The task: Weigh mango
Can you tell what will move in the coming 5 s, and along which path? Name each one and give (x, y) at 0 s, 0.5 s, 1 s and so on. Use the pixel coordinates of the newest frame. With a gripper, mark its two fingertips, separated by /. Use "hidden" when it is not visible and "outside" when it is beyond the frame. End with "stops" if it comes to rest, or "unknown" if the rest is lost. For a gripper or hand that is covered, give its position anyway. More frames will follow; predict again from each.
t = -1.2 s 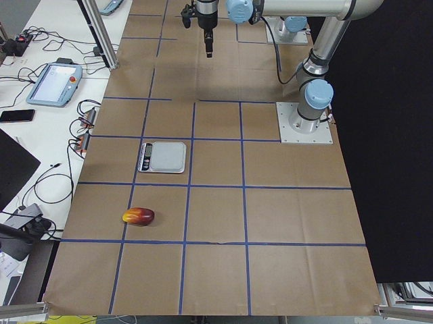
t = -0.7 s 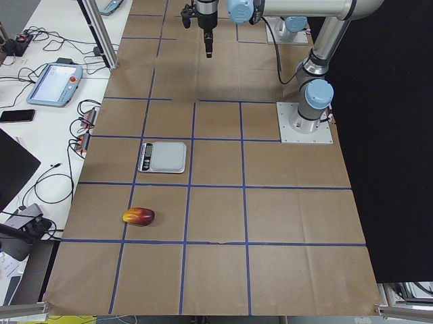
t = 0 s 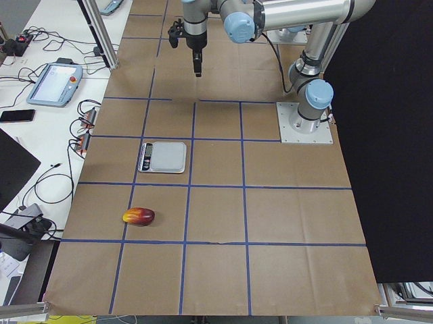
red-yellow mango: (139, 216) (139, 216) (139, 216) (139, 216) (139, 215) (138, 213) (138, 210) (141, 198) (148, 172) (154, 157) (158, 156)
robot gripper: (198, 77)/(198, 70) (184, 126)/(184, 118) (162, 167)/(164, 156) (141, 206)/(143, 192) (129, 228)/(132, 213) (133, 226)/(133, 211) (136, 223)/(135, 209) (142, 210)/(139, 197) (151, 182)/(148, 170) (157, 162)/(155, 150) (161, 152)/(159, 141)

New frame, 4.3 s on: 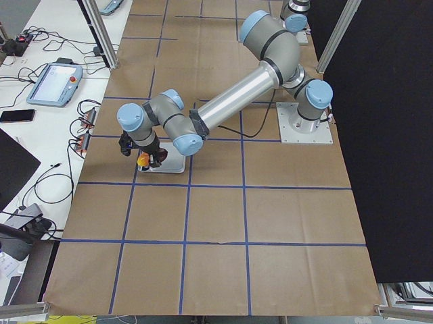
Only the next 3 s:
red-yellow mango: (152, 157) (156, 156) (160, 155) (163, 154) stops
robot gripper: (156, 166)/(153, 155) (159, 156)/(157, 145) (163, 146)/(161, 136) (168, 133)/(167, 123) (179, 107)/(178, 98) (190, 81)/(189, 74) (198, 60)/(198, 54)

